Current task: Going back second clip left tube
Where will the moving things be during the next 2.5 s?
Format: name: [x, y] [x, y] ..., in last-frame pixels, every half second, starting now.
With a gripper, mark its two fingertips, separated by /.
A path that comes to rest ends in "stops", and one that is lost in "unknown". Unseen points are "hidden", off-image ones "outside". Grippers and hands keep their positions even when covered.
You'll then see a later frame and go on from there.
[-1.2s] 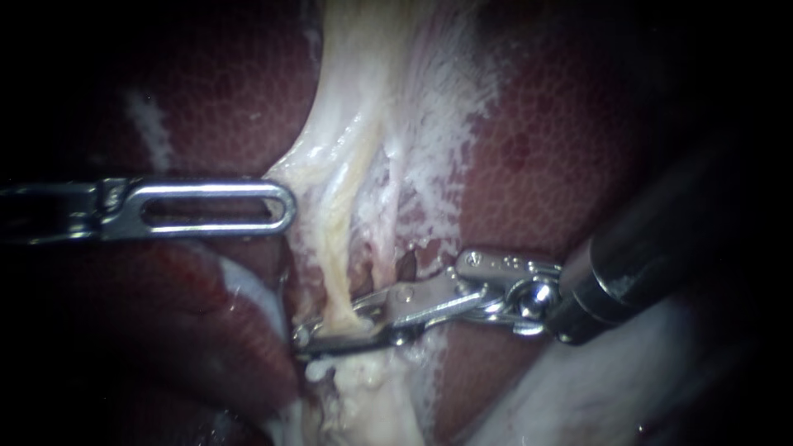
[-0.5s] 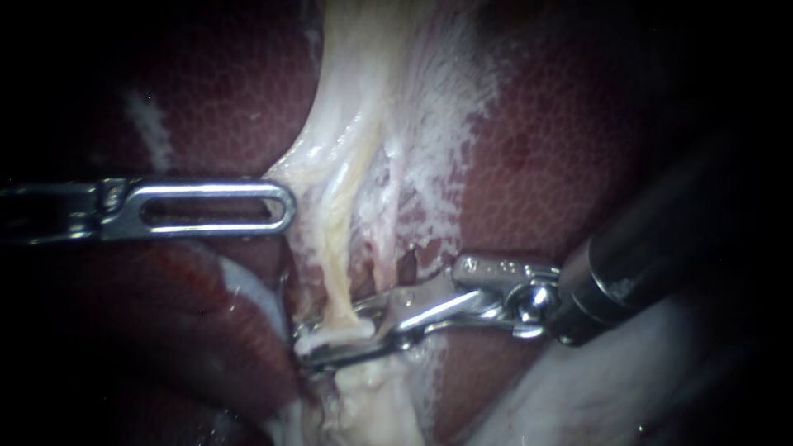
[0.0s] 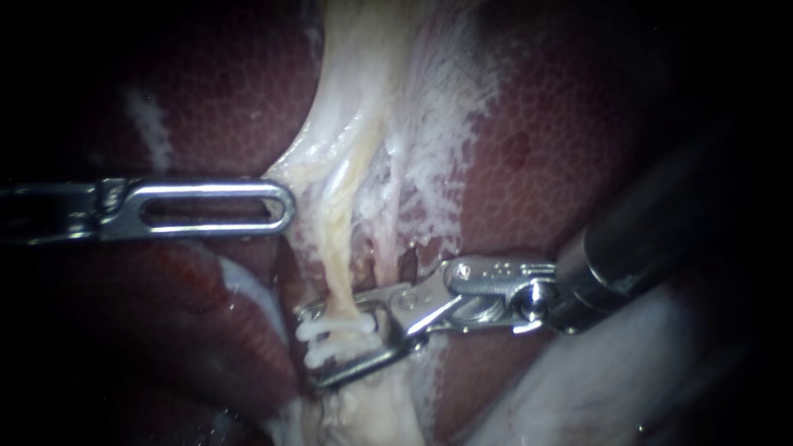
white surgical clip: [337, 327] [338, 328] [339, 328] [343, 328] [348, 328] [353, 327]
gallbladder with yellowish duct: [344, 144] [344, 144] [344, 145] [348, 145] [355, 144] [362, 144]
left gripper: [295, 204]/[294, 212] [294, 205]/[293, 213] [294, 206]/[293, 214] [303, 208]/[301, 215] [317, 210]/[316, 217] [332, 211]/[330, 219]
right gripper: [299, 311]/[313, 387] [331, 290]/[347, 367] [363, 269]/[380, 348] [398, 247]/[415, 330] [436, 224]/[452, 311] [473, 202]/[488, 292]

